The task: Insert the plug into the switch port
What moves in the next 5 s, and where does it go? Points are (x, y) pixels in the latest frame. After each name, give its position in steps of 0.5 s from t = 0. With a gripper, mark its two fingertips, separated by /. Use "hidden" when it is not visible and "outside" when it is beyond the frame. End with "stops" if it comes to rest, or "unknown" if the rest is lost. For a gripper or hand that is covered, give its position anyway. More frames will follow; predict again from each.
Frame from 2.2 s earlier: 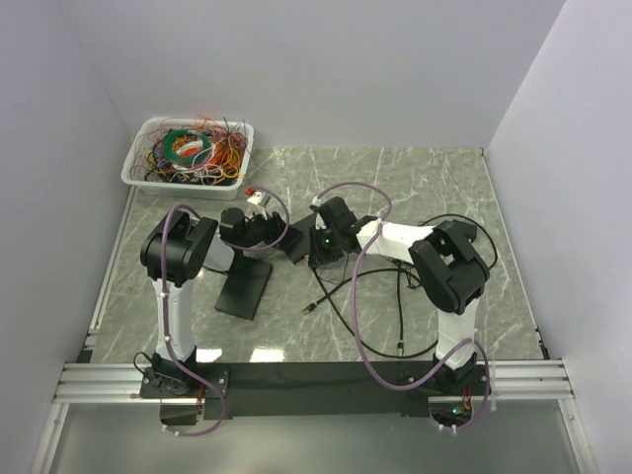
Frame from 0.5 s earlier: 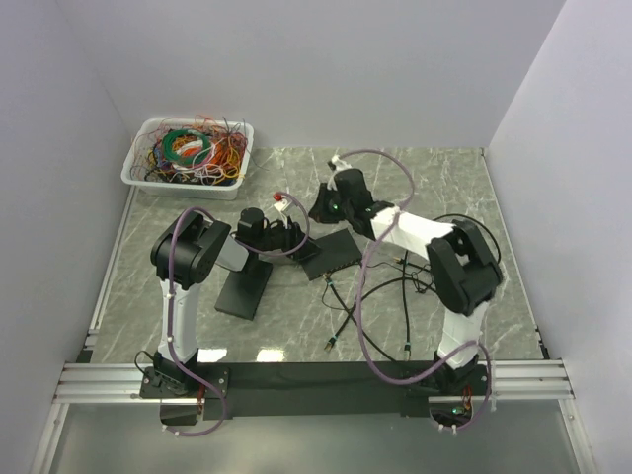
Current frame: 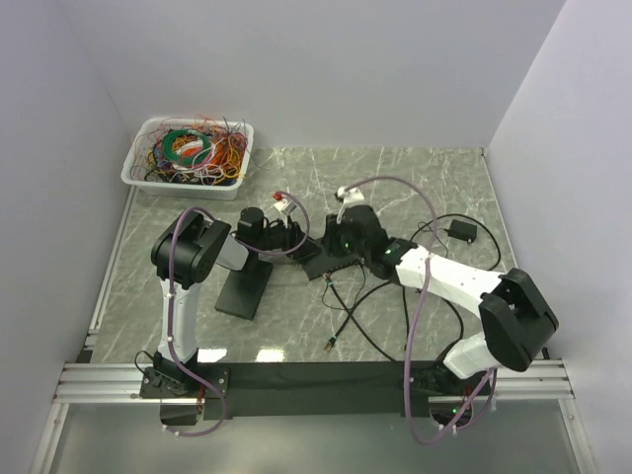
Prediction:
black network switch: (331, 254) (331, 254) (331, 254) (331, 254) (331, 253) (330, 252) (329, 250) (327, 247) (325, 244) (320, 234) (316, 220)
black ethernet cable: (390, 320) (390, 320) (390, 320) (390, 320) (390, 320) (389, 320) (388, 319) (387, 318) (385, 316) (381, 309) (380, 298)
robot's left gripper: (314, 243)/(321, 250) (315, 243)/(321, 249) (316, 243)/(322, 249) (316, 243)/(322, 249) (316, 243)/(321, 249) (316, 241)/(321, 246) (315, 239)/(320, 243) (314, 238)/(319, 241) (314, 236)/(319, 239) (309, 228)/(316, 232) (302, 218)/(316, 225)
robot's right gripper: (323, 241)/(331, 239) (327, 271)/(333, 269) (324, 283)/(334, 279) (326, 287)/(333, 284) (328, 286)/(330, 285) (327, 283)/(329, 282) (328, 280)/(330, 280) (328, 277)/(330, 276) (328, 274)/(330, 274) (329, 262)/(331, 262) (330, 246)/(332, 245)

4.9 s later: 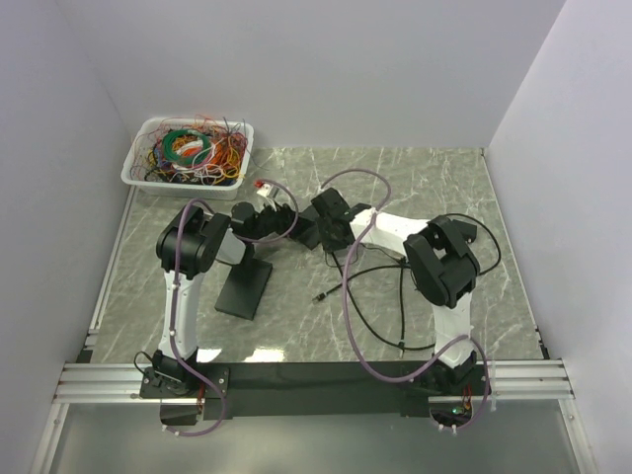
black network switch: (316, 223) (326, 190) (339, 164) stops
black ethernet cable: (380, 301) (371, 271) (362, 246) (362, 245) (356, 245) stops
black ethernet cable: (441, 263) (436, 252) (433, 243) (432, 242) (427, 241) (426, 241) (422, 239) (415, 233) (417, 220) (415, 218) (412, 226)
robot's left gripper: (303, 219)/(316, 225) (296, 224)/(311, 230) (317, 243)/(331, 251) (329, 248)/(336, 252) (317, 235)/(326, 238) (313, 244)/(324, 248) (313, 246)/(324, 250) (312, 247)/(324, 251) (302, 233)/(319, 238) (335, 257)/(350, 266) (339, 260)/(363, 272)
robot's right gripper: (329, 248)/(331, 248) (336, 216)/(338, 216) (333, 183)/(351, 184) (370, 193)/(389, 198) (378, 211)/(397, 216) (353, 255)/(372, 257) (349, 272)/(367, 273) (355, 266)/(355, 266) (364, 230)/(364, 230) (359, 231)/(359, 231) (366, 243)/(376, 245)

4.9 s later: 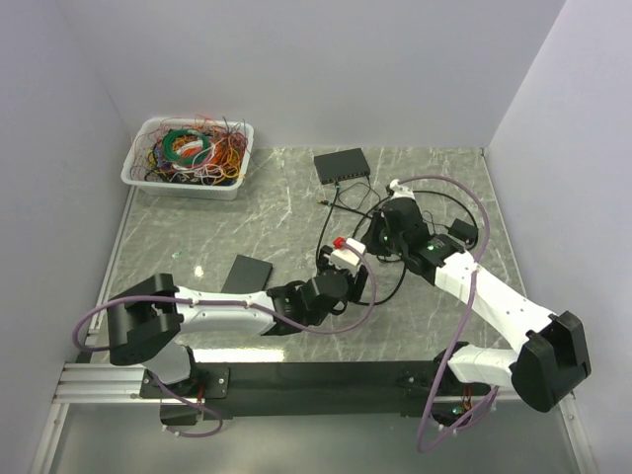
black ethernet cable: (412, 226) (411, 227) (411, 227) (411, 227) (416, 225) (411, 228) (407, 232) (404, 245) (393, 260) (390, 262) (388, 264)
robot's left gripper: (343, 260)/(365, 272) (332, 274)/(343, 281) (341, 277)/(348, 282) (342, 279)/(348, 282) (349, 279)/(349, 279) (332, 267)/(332, 267) (312, 254)/(312, 254) (295, 274)/(295, 274) (286, 290)/(286, 290) (282, 299)/(282, 299) (282, 303)/(282, 303)
robot's right gripper: (363, 240)/(365, 240) (378, 246)/(390, 248) (379, 247)/(391, 249) (380, 247)/(391, 249) (380, 248)/(391, 250) (374, 241)/(393, 243) (349, 255)/(369, 242) (327, 278)/(338, 251) (302, 310)/(308, 277) (294, 305)/(300, 282) (291, 301)/(294, 289)

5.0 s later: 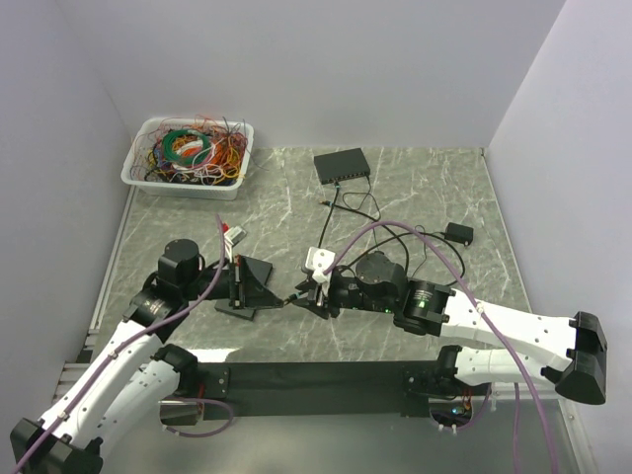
black ethernet cable: (388, 264) (388, 264) (389, 265) (389, 266) (390, 268) (393, 271) (401, 274) (407, 277) stops
robot's left gripper: (282, 302)/(282, 302) (281, 303)/(281, 303) (280, 303)/(280, 303) (280, 304)/(280, 304) (279, 303)/(279, 303) (276, 296)/(283, 294) (243, 260)/(263, 254) (224, 266)/(245, 254) (224, 267)/(245, 252) (239, 263)/(258, 252) (245, 261)/(262, 252)
robot's right gripper: (291, 301)/(295, 288) (289, 306)/(292, 292) (288, 309)/(291, 294) (288, 308)/(290, 300) (289, 308)/(290, 302) (291, 309)/(292, 305) (297, 303)/(299, 300) (286, 292)/(288, 290) (282, 294)/(284, 292) stops

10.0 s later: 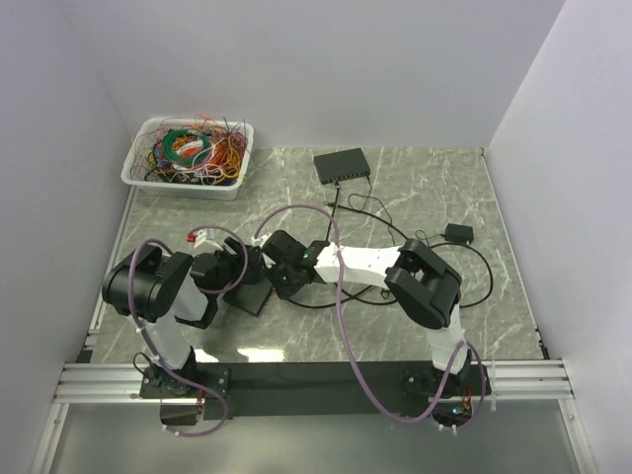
black network switch: (251, 284) (253, 283) (256, 281) (260, 277) (264, 276) (265, 276) (266, 274) (263, 274) (257, 279) (259, 285) (259, 285)
robot's left gripper: (250, 255)/(263, 248) (252, 254)/(266, 247) (253, 254)/(267, 247) (257, 250)/(271, 244) (263, 248)/(278, 244) (268, 248)/(284, 245) (269, 246)/(285, 243) (263, 248)/(283, 242) (235, 265)/(262, 255) (237, 261)/(264, 251) (230, 249)/(256, 240)
robot's right gripper: (280, 295)/(282, 293) (283, 291)/(285, 289) (285, 287)/(287, 285) (287, 285)/(289, 283) (289, 284)/(291, 282) (291, 283)/(293, 281) (291, 280)/(293, 278) (286, 278)/(292, 273) (257, 247)/(266, 241) (256, 240)/(268, 232) (292, 216)/(312, 206)

